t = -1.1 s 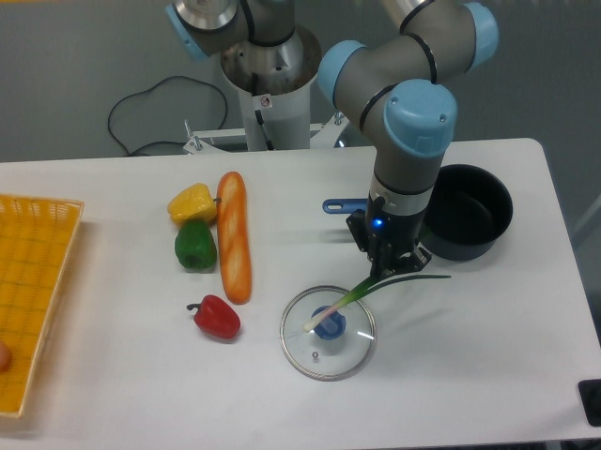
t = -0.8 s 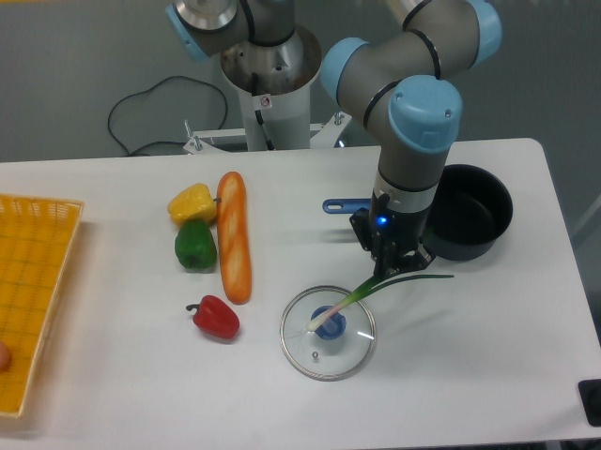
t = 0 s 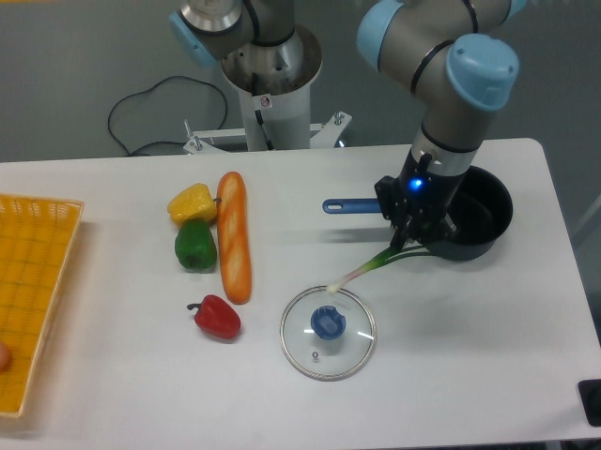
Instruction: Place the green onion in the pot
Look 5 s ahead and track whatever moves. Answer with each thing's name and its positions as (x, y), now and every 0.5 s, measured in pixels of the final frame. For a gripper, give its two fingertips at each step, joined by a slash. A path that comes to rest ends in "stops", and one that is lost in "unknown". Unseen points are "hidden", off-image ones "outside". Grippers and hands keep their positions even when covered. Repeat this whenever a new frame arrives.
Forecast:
green onion: (387, 257) (402, 231) (424, 213) (433, 207) (424, 213) (424, 217) (427, 221) (430, 224) (433, 227) stops
gripper: (405, 248)/(397, 242) (419, 222)/(411, 216) (437, 205)/(430, 199) (445, 196)/(438, 190) (436, 203)/(430, 197) (439, 207)/(432, 201) (446, 210)/(440, 204) (452, 214)/(445, 208) (455, 220)/(448, 214) (456, 225)/(450, 218) (457, 225)/(450, 218)

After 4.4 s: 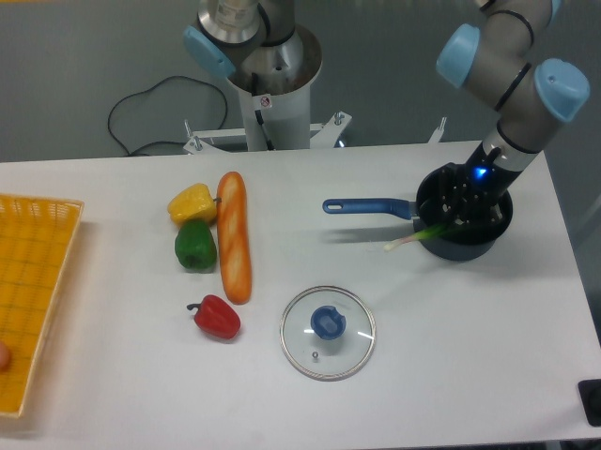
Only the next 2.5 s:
gripper: (456, 224)/(450, 218) (457, 225)/(450, 218) (463, 230)/(446, 213) (468, 232)/(447, 211) (493, 226)/(455, 191) (498, 205)/(460, 170)

